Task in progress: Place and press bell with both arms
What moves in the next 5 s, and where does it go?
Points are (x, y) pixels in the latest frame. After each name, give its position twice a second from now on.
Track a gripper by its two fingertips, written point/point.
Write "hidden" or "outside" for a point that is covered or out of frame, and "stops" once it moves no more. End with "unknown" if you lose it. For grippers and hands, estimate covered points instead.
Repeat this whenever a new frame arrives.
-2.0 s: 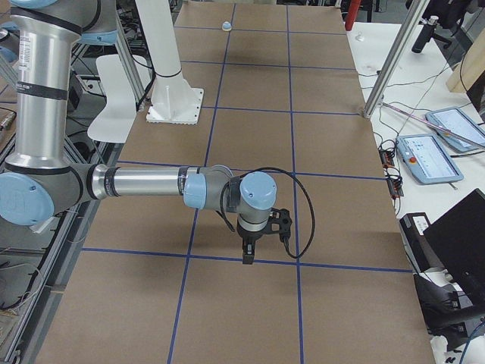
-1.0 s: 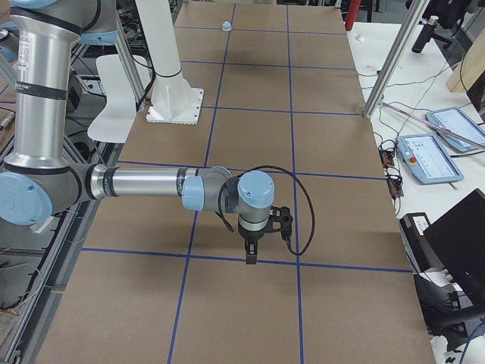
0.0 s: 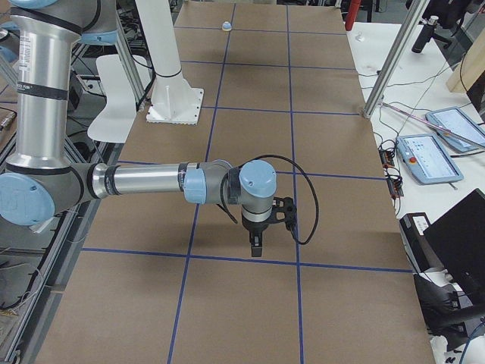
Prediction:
robot's left gripper: outside outside (232, 4)/(244, 10) (225, 14)/(237, 17) (224, 20)/(236, 22) (224, 23)/(236, 25) (223, 24)/(236, 25) (222, 25)/(234, 26) (221, 26)/(233, 27) stops

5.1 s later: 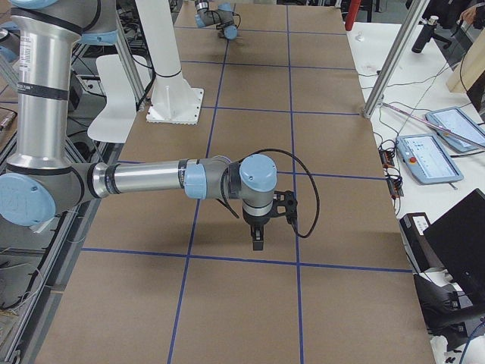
small blue and white bell: hidden hidden hidden hidden (304, 36) (302, 54) (299, 75) (297, 93) (294, 103) (293, 107) (289, 110)
robot's left gripper: (221, 27)/(229, 27) (219, 20)/(228, 21) (227, 11)/(236, 15) (265, 9)/(274, 14) (298, 25)/(304, 31) (303, 56)/(304, 62) (302, 77)/(301, 83) (298, 94)/(297, 100) (300, 103)/(298, 110) (297, 105)/(296, 113) (293, 107)/(292, 115)

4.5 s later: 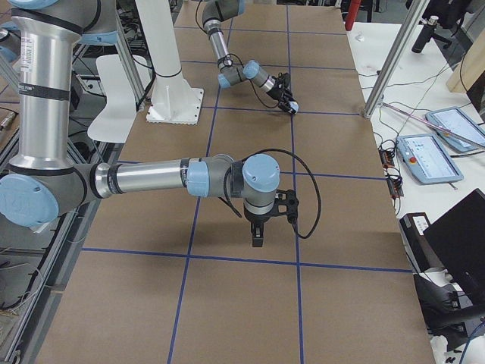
robot's left gripper: (297, 106)/(295, 113) (293, 107)/(291, 116) (301, 98)/(299, 108) (320, 78)/(319, 88) (320, 57)/(319, 66) (315, 40)/(312, 49) (310, 35)/(308, 43) stops
robot's right gripper: (256, 215)/(257, 241) (256, 215)/(257, 241) (263, 210)/(265, 236) (282, 180)/(288, 205) (308, 137)/(312, 156) (306, 119)/(305, 128) (296, 106)/(296, 106) (292, 102)/(292, 102) (291, 102)/(291, 102) stops

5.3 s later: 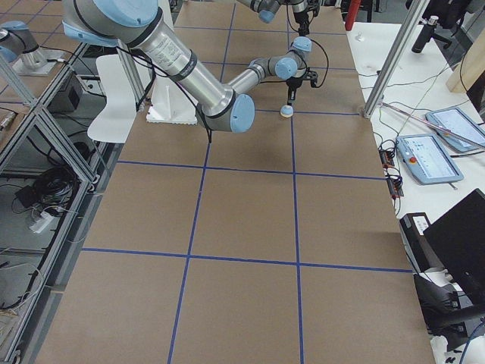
robot's left gripper: (308, 36)/(305, 45) (308, 37)/(305, 45) (308, 37)/(305, 46) (308, 37)/(305, 46) (308, 37)/(305, 46) (308, 37)/(305, 46) (307, 36)/(305, 45) (306, 29)/(303, 37) (304, 7)/(299, 15) outside outside
robot's right gripper: (289, 105)/(289, 105) (289, 106)/(289, 106) (290, 106)/(290, 106) (288, 108)/(288, 108) (288, 108)/(288, 108) (292, 97)/(292, 97) (294, 98)/(293, 104) (297, 124)/(298, 138) (291, 169)/(297, 188) (270, 218)/(277, 243) (258, 233)/(263, 260)

